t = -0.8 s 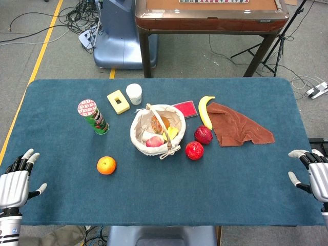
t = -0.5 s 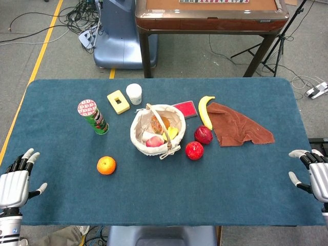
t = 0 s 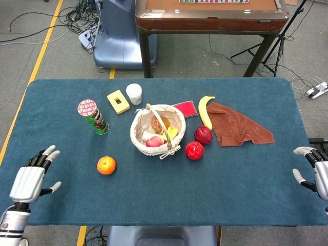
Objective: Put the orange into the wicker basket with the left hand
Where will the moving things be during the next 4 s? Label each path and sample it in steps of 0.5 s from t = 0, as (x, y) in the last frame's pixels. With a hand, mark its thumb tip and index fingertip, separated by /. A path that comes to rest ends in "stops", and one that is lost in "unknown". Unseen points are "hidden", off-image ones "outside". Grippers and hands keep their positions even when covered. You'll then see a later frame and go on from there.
orange: (106, 165) (106, 165) (106, 165) (108, 158) (114, 150) (128, 141) (142, 134) (149, 125) (149, 124)
left hand: (60, 183)/(59, 152) (87, 183)/(98, 155) (105, 178)/(118, 154) (106, 170)/(116, 148) (112, 161)/(119, 140) (126, 152)/(133, 131) (135, 147)/(145, 124) (125, 148)/(132, 121) (83, 161)/(84, 132)

